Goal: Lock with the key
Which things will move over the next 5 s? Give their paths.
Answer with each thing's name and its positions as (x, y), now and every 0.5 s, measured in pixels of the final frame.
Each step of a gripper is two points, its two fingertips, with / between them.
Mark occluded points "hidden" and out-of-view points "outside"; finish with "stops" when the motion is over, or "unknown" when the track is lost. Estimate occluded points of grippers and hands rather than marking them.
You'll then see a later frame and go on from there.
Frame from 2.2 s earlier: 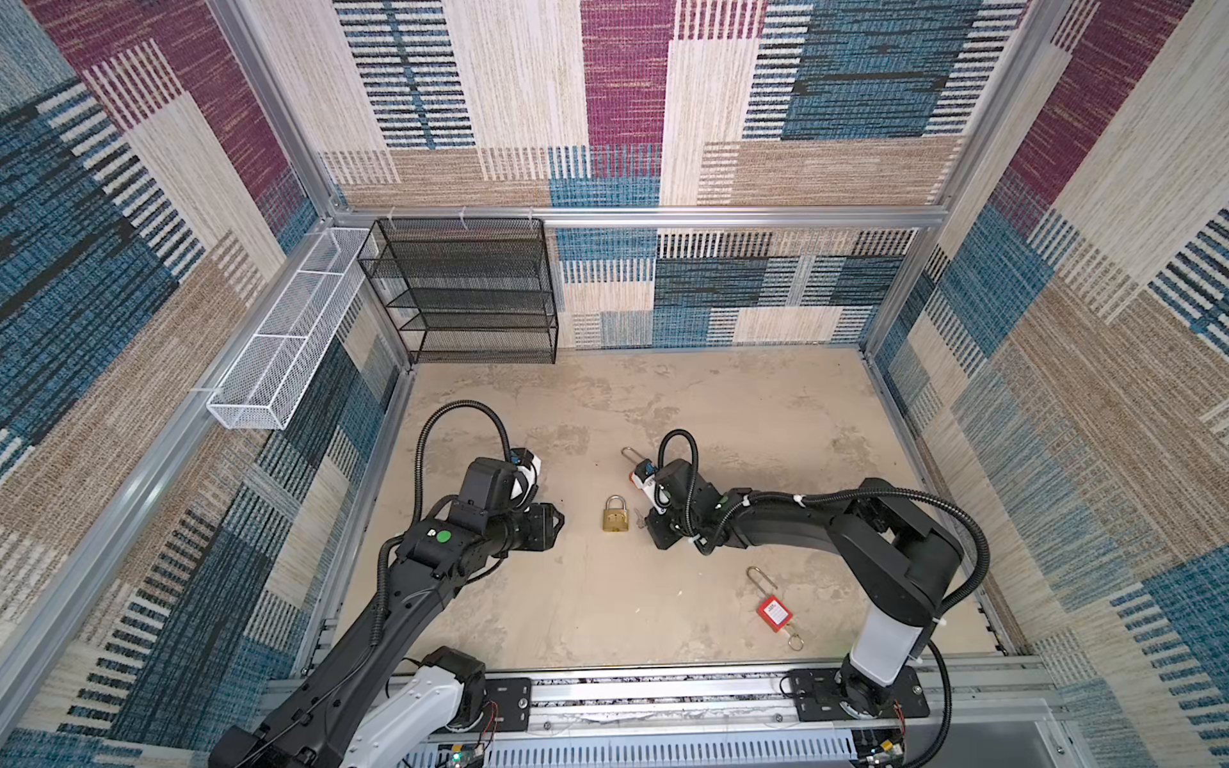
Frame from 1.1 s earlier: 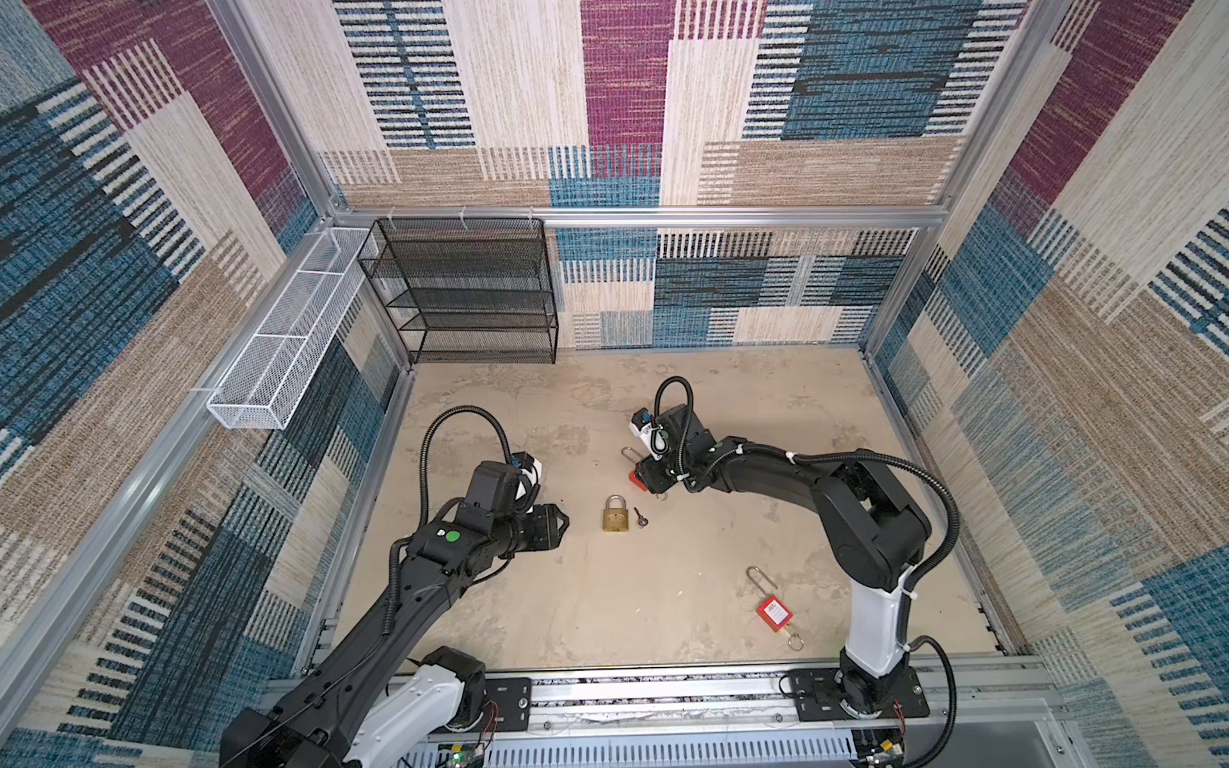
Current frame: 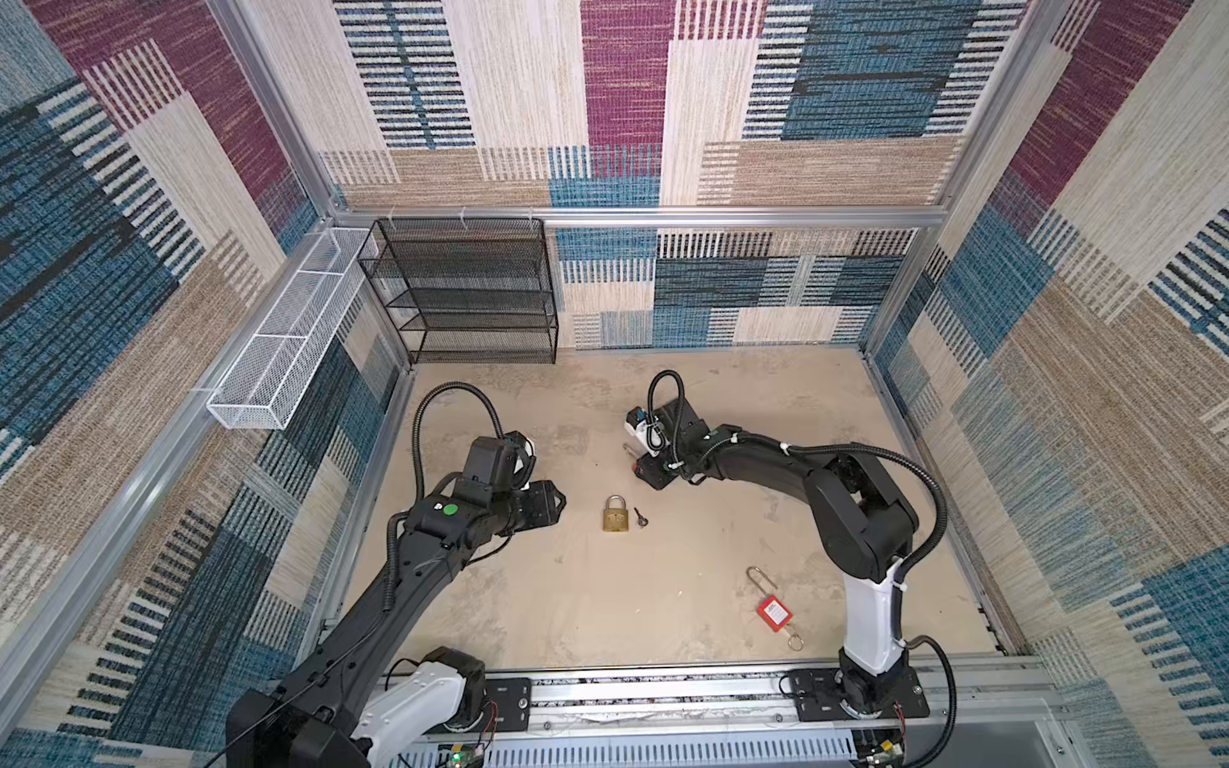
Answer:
red padlock: (639, 465) (628, 460) (615, 460) (601, 449) (603, 449) (601, 448) (596, 450) (590, 451) (576, 444) (576, 411) (575, 400)
small silver key: hidden hidden hidden hidden hidden hidden hidden hidden (604, 457) (609, 424) hidden
robot's left gripper: (543, 506)/(565, 501) (531, 500)/(553, 492) (528, 481)/(552, 471) (563, 453)/(583, 441) (574, 455)/(591, 442) (580, 457)/(594, 445) (588, 450)/(598, 442) (585, 448)/(590, 443) (572, 434)/(577, 431) (572, 396)/(575, 394) (568, 377)/(570, 377)
robot's right gripper: (637, 473)/(649, 463) (627, 460)/(640, 450) (599, 464)/(612, 453) (598, 459)/(611, 448) (599, 461)/(612, 450) (593, 460)/(604, 447) (587, 462)/(595, 446) (584, 466)/(592, 448) (614, 444)/(627, 421) (617, 411)/(620, 395) (610, 408)/(610, 396)

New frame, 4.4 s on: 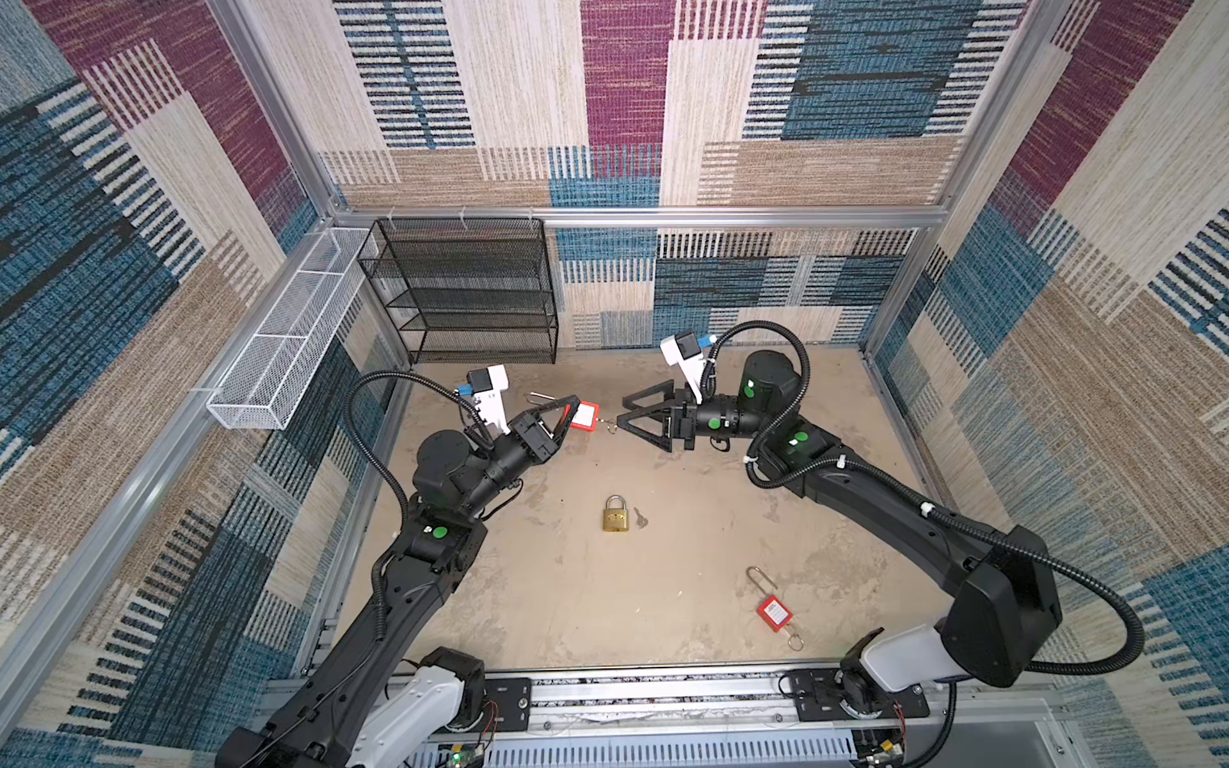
red padlock: (576, 413) (575, 402) (574, 392) (577, 390) (586, 388) (597, 385) (607, 384) (609, 405) (605, 397) stops
small silver key: (609, 424) hidden hidden hidden hidden hidden (640, 393) (643, 409) (639, 399) stops
robot's right gripper: (619, 420)/(624, 402) (615, 406)/(615, 394) (592, 398)/(591, 386) (580, 398)/(579, 392) (581, 392)/(581, 390) (596, 380)/(596, 377) (616, 386)/(617, 384) (618, 407)/(618, 404) (614, 397)/(614, 394) stops

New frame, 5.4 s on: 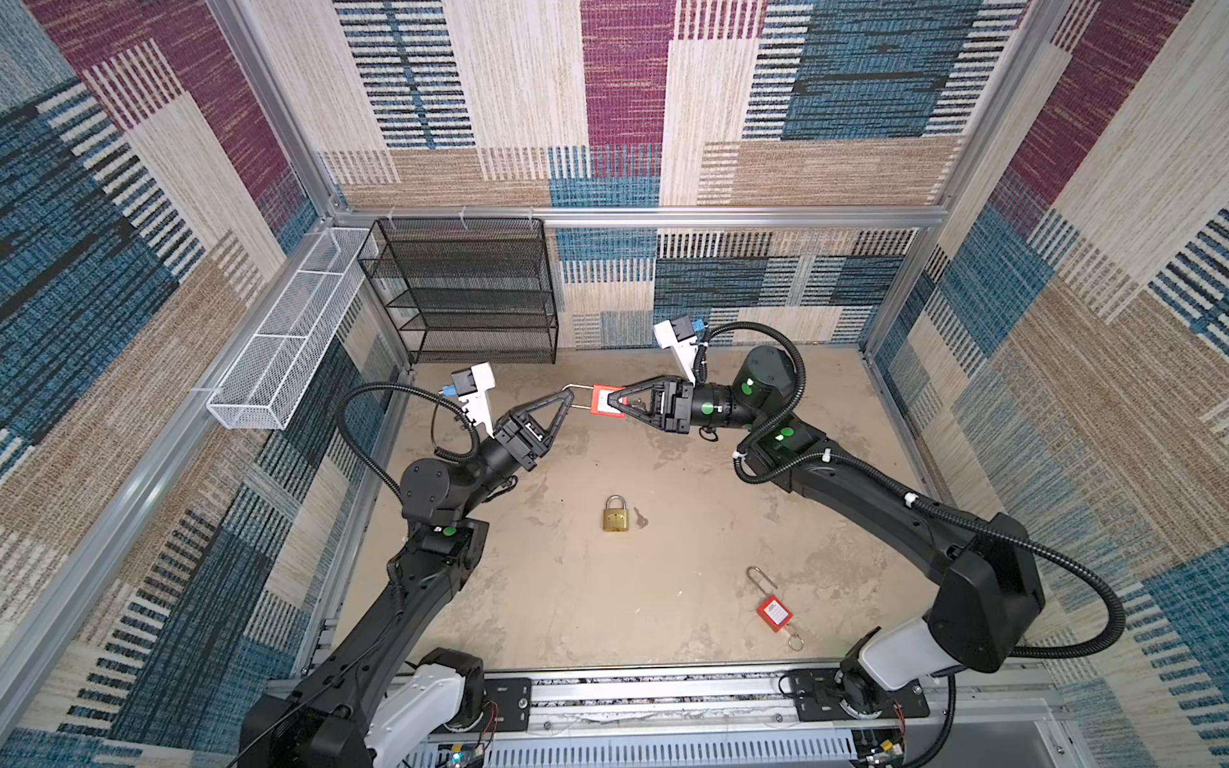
red padlock: (599, 399) (601, 401) (591, 401) (587, 400) (584, 399) (584, 399) (584, 399) (582, 397) (580, 411) (580, 415) (554, 397)
small silver key: (632, 401) (633, 405) (624, 407) (619, 407) (614, 409) (616, 409) (614, 409) (613, 409) (611, 419) (609, 422) (620, 414)
robot's right gripper: (608, 399)/(607, 397) (611, 400)/(611, 399) (598, 401)/(598, 400) (595, 399)/(594, 397) (609, 398)/(607, 392) (615, 403)/(614, 400) (611, 407)/(611, 406) (608, 408)/(608, 407) (611, 417)/(611, 416) (615, 421)/(615, 421) (628, 416)/(628, 416)

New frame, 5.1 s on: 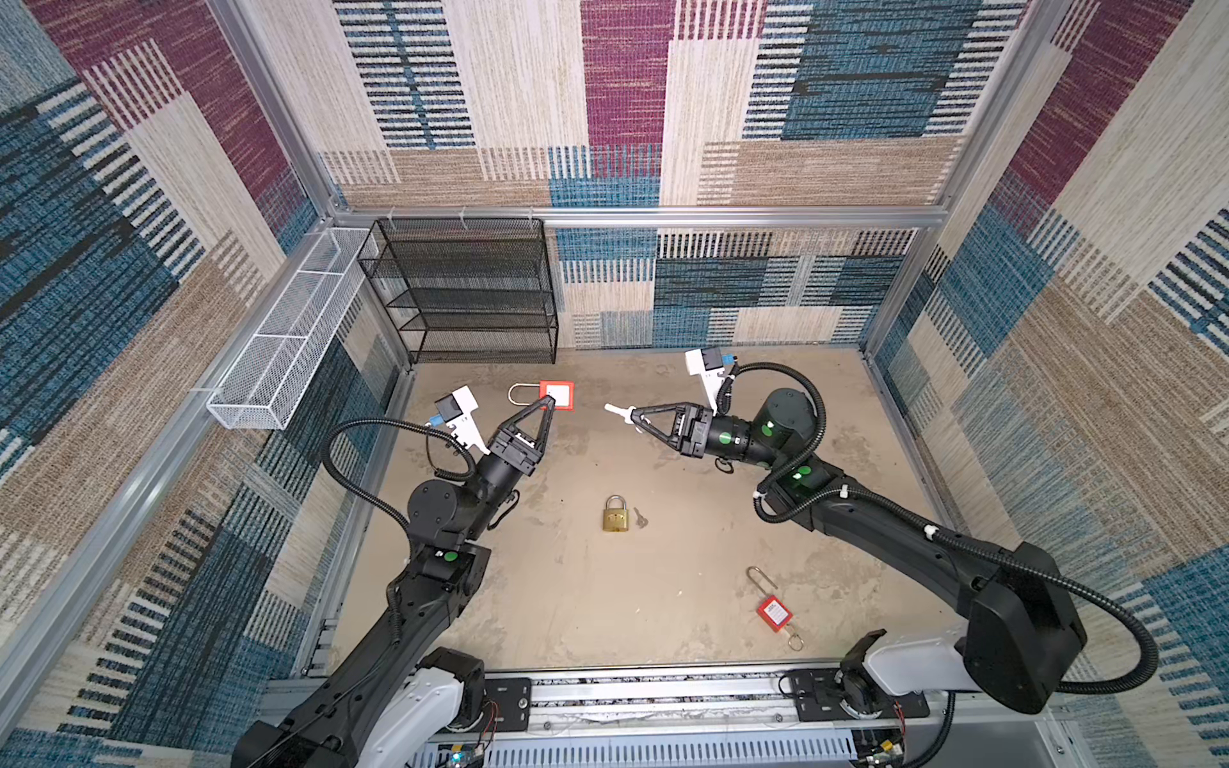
red padlock: (549, 394) (611, 449) (670, 501) (664, 516) stops
small silver key: (622, 413) (678, 397) (714, 397) (716, 401) stops
robot's left gripper: (550, 400)/(551, 399) (609, 452)/(614, 450) (668, 503)/(674, 502) (663, 518)/(670, 518) (665, 514)/(674, 515) (654, 513)/(671, 515) (653, 511)/(673, 511) (664, 512)/(672, 511) (671, 510)/(678, 507) (663, 509)/(681, 504) (652, 503)/(673, 498)
robot's right gripper: (633, 413)/(633, 413) (689, 402)/(689, 402) (722, 403)/(723, 404) (724, 407)/(725, 407) stops

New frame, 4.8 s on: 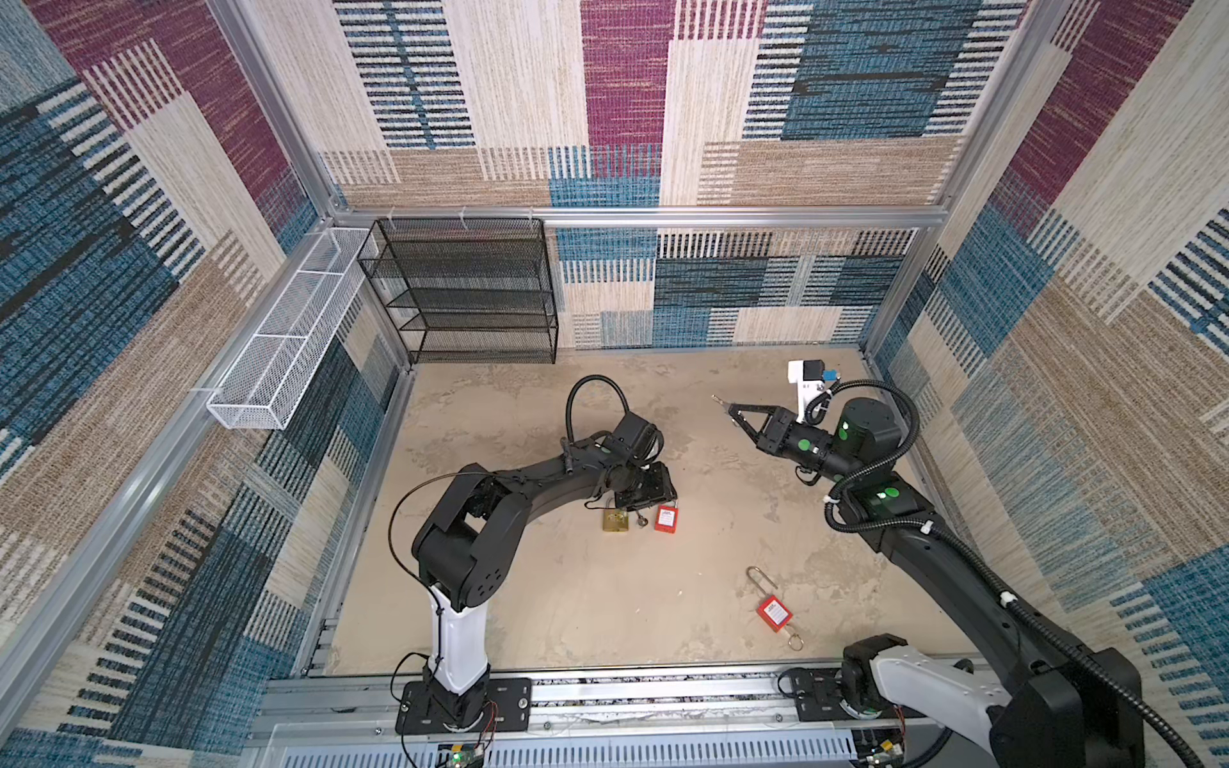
small silver key: (724, 405) (728, 407) (747, 409) (751, 411) (751, 411) (748, 442) (732, 476) (693, 513) (687, 514) stops
robot's left gripper: (656, 502)/(676, 497) (656, 495)/(684, 493) (657, 489)/(689, 496) (650, 489)/(682, 499) (645, 490)/(675, 501) (639, 472)/(672, 478) (625, 472)/(659, 473) (621, 472)/(655, 472) stops
robot's right gripper: (731, 408)/(732, 408) (735, 410)/(735, 410) (755, 411)/(755, 412) (755, 414)/(755, 414) (755, 413)/(756, 413) (767, 413)/(768, 413) (722, 499)/(723, 499) (705, 518)/(706, 519) (695, 518)/(696, 519) (688, 512)/(697, 520) (698, 487)/(717, 500)

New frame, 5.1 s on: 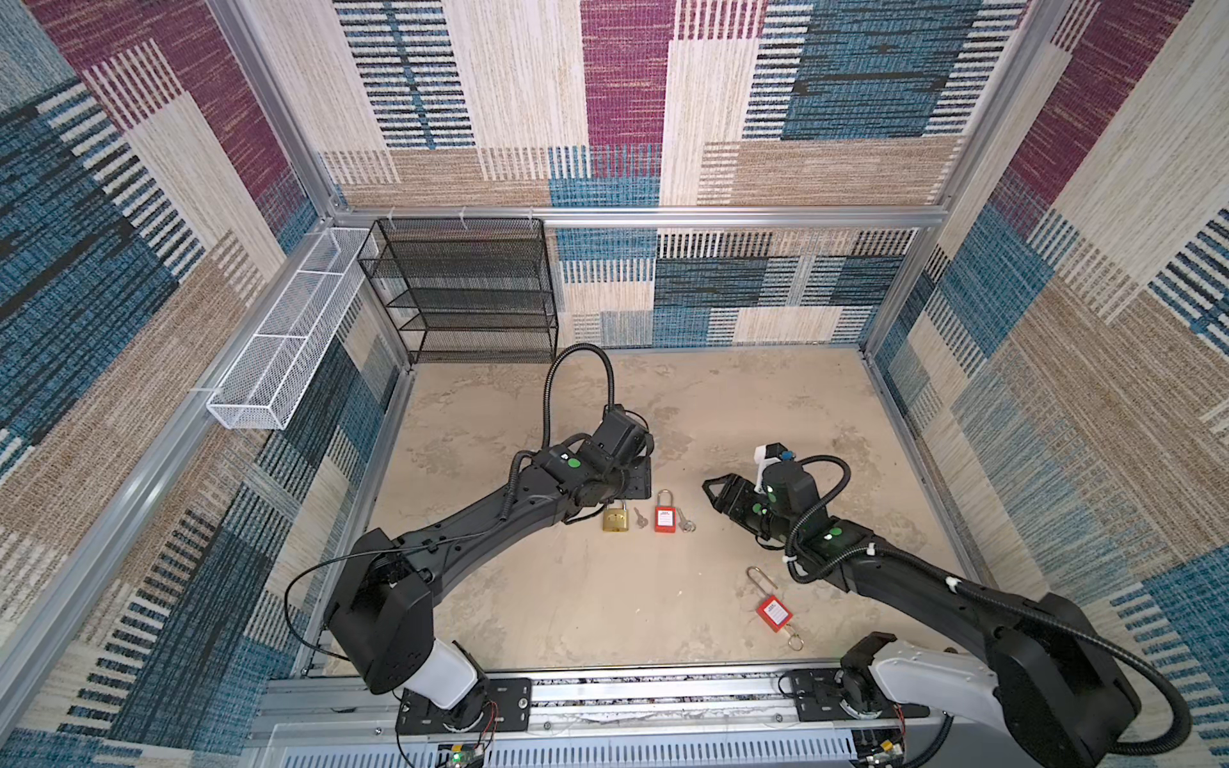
red padlock: (770, 605) (770, 605) (770, 605) (752, 586) (745, 578) (745, 578) hidden hidden (700, 486) (684, 486) (678, 482)
small silver key: (791, 637) (791, 637) (791, 637) (764, 617) (753, 609) (753, 609) (753, 609) (751, 605) hidden hidden hidden
robot's left gripper: (614, 477)/(648, 476) (616, 480)/(649, 480) (618, 477)/(650, 477) (620, 479)/(653, 478) (620, 478)/(653, 477) (622, 475)/(655, 474) (621, 476)/(654, 475) (644, 480)/(674, 475) (655, 477)/(683, 470) stops
robot's right gripper: (704, 485)/(725, 499) (745, 536)/(783, 567) (767, 591)/(807, 628) (740, 590)/(770, 628) (738, 560)/(777, 585) (734, 588)/(768, 594) (734, 596)/(761, 594) (732, 581)/(753, 579) (692, 505)/(711, 499) (676, 508)/(693, 502) (666, 502)/(683, 496)

